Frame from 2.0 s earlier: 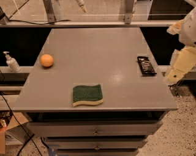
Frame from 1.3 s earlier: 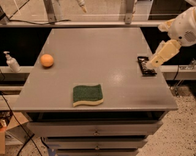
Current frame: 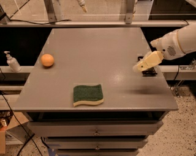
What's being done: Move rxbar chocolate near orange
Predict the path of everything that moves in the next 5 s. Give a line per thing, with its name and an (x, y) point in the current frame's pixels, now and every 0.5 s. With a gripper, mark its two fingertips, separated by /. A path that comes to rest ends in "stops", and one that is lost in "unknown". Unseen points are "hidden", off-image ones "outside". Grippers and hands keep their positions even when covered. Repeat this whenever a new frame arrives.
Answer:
robot gripper with cream fingers: (135, 69)/(151, 43) (133, 71)/(149, 51) (132, 73)/(149, 57) (133, 72)/(149, 58) (136, 69)/(147, 59) (140, 66)/(145, 60) (139, 66)/(144, 60) stops

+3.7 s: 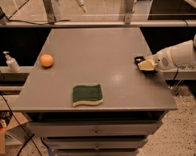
black rxbar chocolate bar: (145, 65) (145, 65) (144, 65) (144, 66) (144, 66) (144, 66) (144, 66) (144, 66) (143, 67) (140, 70) (135, 71)
robot gripper with cream fingers: (139, 66)/(144, 60) (138, 66)/(144, 60) (138, 66)/(143, 60) (137, 67)/(144, 59) (133, 70)/(147, 57) (130, 71)/(147, 53) (129, 70)/(146, 53) (129, 71)/(146, 55) (130, 67)/(138, 59) (131, 65)/(133, 61) (127, 63)/(127, 61)

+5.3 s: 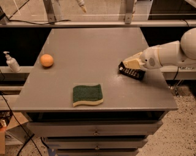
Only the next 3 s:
black rxbar chocolate bar: (132, 71) (121, 69) (106, 71) (96, 74) stops
robot gripper with cream fingers: (124, 64)/(123, 62) (114, 60)/(113, 58) (96, 58)/(95, 55) (77, 57)/(77, 54) (65, 56)/(64, 53) (76, 54)/(77, 49) (88, 56)/(93, 43)

